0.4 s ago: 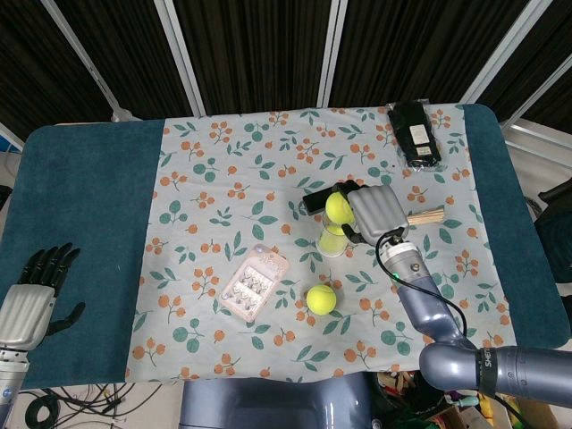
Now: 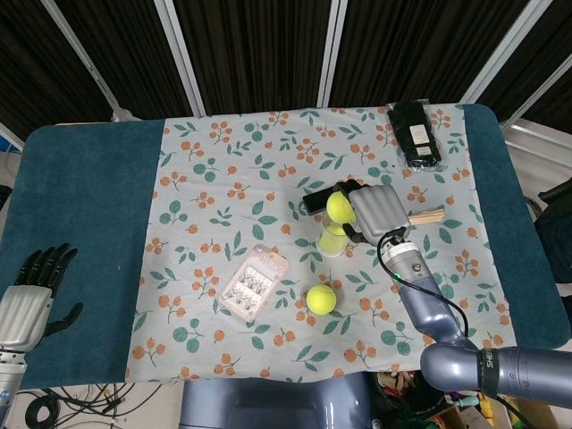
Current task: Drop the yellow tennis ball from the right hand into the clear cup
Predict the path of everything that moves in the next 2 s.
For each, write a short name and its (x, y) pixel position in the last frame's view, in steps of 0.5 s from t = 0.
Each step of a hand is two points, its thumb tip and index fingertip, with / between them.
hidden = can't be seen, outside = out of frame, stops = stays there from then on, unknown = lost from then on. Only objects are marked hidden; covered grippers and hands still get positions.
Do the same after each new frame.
yellow tennis ball: (341, 206) (341, 206) (336, 217) (334, 228) (336, 227)
right hand: (345, 224)/(336, 186) (345, 224)/(336, 186) (344, 233)/(328, 177) (345, 243)/(330, 176) (406, 263)/(399, 197)

